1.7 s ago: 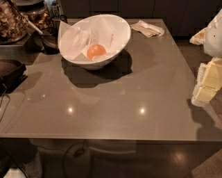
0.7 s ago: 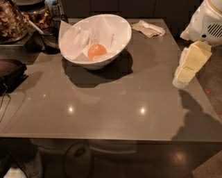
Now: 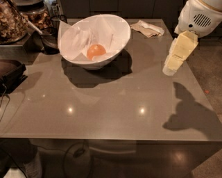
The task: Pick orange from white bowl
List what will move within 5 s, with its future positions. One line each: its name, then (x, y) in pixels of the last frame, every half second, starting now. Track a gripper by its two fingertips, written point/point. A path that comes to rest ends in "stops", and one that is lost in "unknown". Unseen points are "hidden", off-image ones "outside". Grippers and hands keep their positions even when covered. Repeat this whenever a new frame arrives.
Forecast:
robot gripper: (168, 74)/(168, 65) (153, 60)/(154, 52) (141, 51)/(143, 44) (130, 44)/(133, 37) (117, 39)/(120, 33) (109, 42)/(112, 36) (107, 46)/(109, 39) (106, 49)/(108, 42) (104, 50)/(106, 42) (103, 49)/(105, 41) (100, 48)/(101, 40)

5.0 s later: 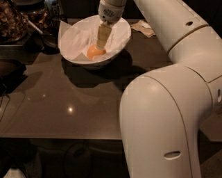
orange: (96, 53) (96, 53) (96, 53) (96, 53) (96, 53) (96, 53) (96, 53) (98, 51) (100, 49) (101, 48) (101, 47)
robot gripper: (100, 48)/(101, 40) (98, 50)/(99, 42) (96, 51)/(97, 43) (96, 53)/(98, 44) (97, 56)/(99, 47) (98, 58)/(100, 48) (98, 58)/(100, 48) (90, 58)/(92, 48) (89, 56)/(92, 47) (89, 55)/(92, 46) (88, 54)/(92, 45)

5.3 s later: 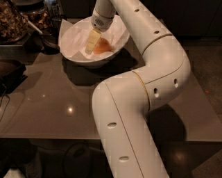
orange: (102, 47) (102, 47) (102, 47) (101, 47) (101, 47) (100, 47) (100, 47) (99, 44) (99, 42) (99, 40) (97, 41)
robot gripper: (88, 53)/(92, 45) (89, 52)/(92, 43) (92, 55)/(95, 44) (94, 57)/(97, 45) (95, 57)/(97, 46) (95, 57)/(98, 46) (94, 56)/(97, 46) (94, 52)/(96, 42) (95, 51)/(96, 40) (95, 50)/(96, 37) (91, 51)/(93, 39)

